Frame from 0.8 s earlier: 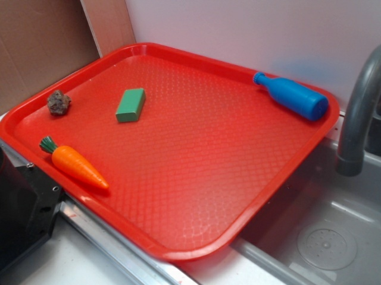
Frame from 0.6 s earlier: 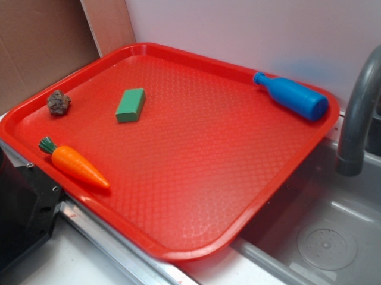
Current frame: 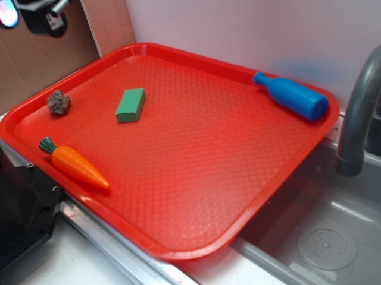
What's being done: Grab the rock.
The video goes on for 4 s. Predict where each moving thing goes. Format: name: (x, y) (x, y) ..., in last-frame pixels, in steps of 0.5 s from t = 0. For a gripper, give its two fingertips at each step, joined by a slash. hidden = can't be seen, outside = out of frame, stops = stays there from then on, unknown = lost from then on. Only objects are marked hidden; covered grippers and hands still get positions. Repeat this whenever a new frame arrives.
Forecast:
brown rock: (58, 103) (58, 103) (58, 103) (61, 103) (58, 107) (46, 73) (56, 2) hidden hidden
robot's right gripper: (15, 14)/(55, 18) (20, 59)/(65, 51) (20, 81)/(62, 70) (57, 103)/(94, 92) (58, 105)/(87, 98) (48, 77)/(78, 72) outside outside outside

